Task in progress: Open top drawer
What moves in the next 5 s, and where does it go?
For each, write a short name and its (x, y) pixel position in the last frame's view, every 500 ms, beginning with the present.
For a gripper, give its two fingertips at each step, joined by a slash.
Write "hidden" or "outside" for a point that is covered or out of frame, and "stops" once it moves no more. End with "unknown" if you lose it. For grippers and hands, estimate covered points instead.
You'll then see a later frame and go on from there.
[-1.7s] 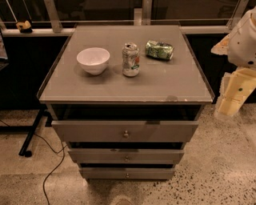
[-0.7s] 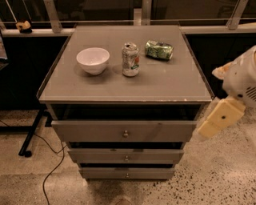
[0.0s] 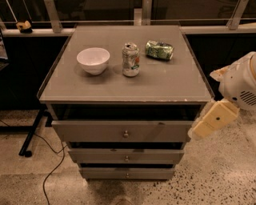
robot gripper with yellow fingers: (191, 136)/(210, 75) (180, 148)/(212, 93) (168, 160)/(207, 112) (172, 148)/(195, 121) (177, 140)/(188, 128) (182, 136)/(184, 133) (179, 138)/(182, 135) (175, 139)/(177, 137) (170, 138)/(172, 135) (166, 129)/(168, 127) (166, 125)/(169, 123)

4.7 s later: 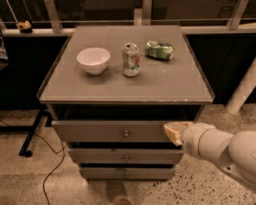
robot gripper with yellow fingers: (164, 126)/(167, 124) (167, 124)/(170, 122) (170, 123)/(173, 121) (172, 121)/(175, 119) (170, 114)/(173, 113) (171, 112)/(174, 111) (171, 113)/(173, 111) (170, 114)/(173, 112) (170, 115)/(173, 113) (170, 116)/(173, 114) (172, 117)/(174, 116)

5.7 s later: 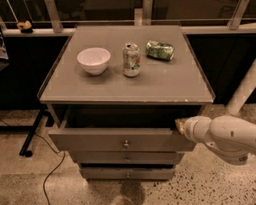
gray wooden drawer: (125, 129) (125, 130) (125, 133) (125, 135) (125, 137) (124, 138) (124, 139) (124, 143) (124, 147) (124, 150) (124, 151)
robot gripper with yellow fingers: (175, 121)/(178, 119) (173, 122)/(175, 121) (171, 126)/(174, 124) (172, 129)/(175, 127) (176, 134)/(179, 132) (177, 136)/(179, 135) (175, 137)/(178, 136) (171, 145)/(174, 143) (168, 153)/(170, 151) (172, 158)/(175, 156) (175, 158)/(178, 156)

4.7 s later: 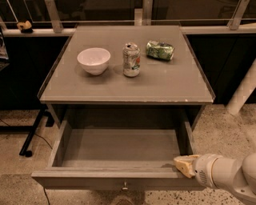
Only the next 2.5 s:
robot gripper with yellow fingers: (174, 160)/(176, 158) (176, 157)/(178, 155) (178, 154)/(180, 151) (175, 156)/(183, 150) (172, 158)/(186, 149) (170, 160)/(188, 149)

